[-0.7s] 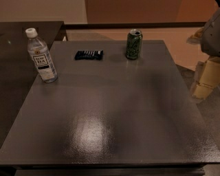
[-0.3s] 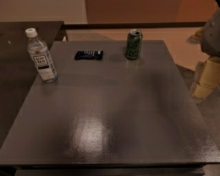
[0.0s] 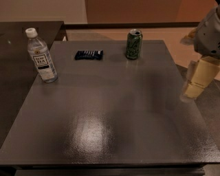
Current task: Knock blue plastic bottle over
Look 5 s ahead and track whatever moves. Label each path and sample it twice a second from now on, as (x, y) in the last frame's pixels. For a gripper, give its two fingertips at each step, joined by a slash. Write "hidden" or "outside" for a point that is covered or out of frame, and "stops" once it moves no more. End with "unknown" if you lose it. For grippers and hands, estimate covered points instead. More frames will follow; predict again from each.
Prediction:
robot gripper with tan fingers: (184, 100)/(181, 42) (160, 99)/(163, 42) (136, 97)/(144, 43) (115, 93)/(126, 43) (95, 88)/(110, 42) (75, 84)/(90, 43) (54, 81)/(71, 44) (38, 78)/(55, 44) (31, 78)/(48, 45) (26, 76)/(42, 46) (29, 69)/(40, 50)

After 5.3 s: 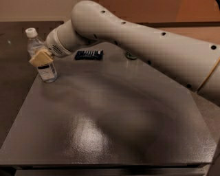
clear plastic tea bottle with white cap: (42, 57) (45, 55) (51, 51) (62, 49) (73, 53) (78, 56) (81, 58) (81, 65) (81, 73) (81, 81) (82, 89)
robot gripper with tan fingers: (31, 63)/(38, 53) (34, 61)/(41, 51) (41, 57)/(47, 46) (57, 58)/(59, 42) (72, 64)/(67, 43) (81, 67)/(69, 48) (87, 71)/(69, 53) (90, 77)/(68, 63) (92, 84)/(67, 73) (99, 87)/(57, 71) (107, 90)/(47, 68)

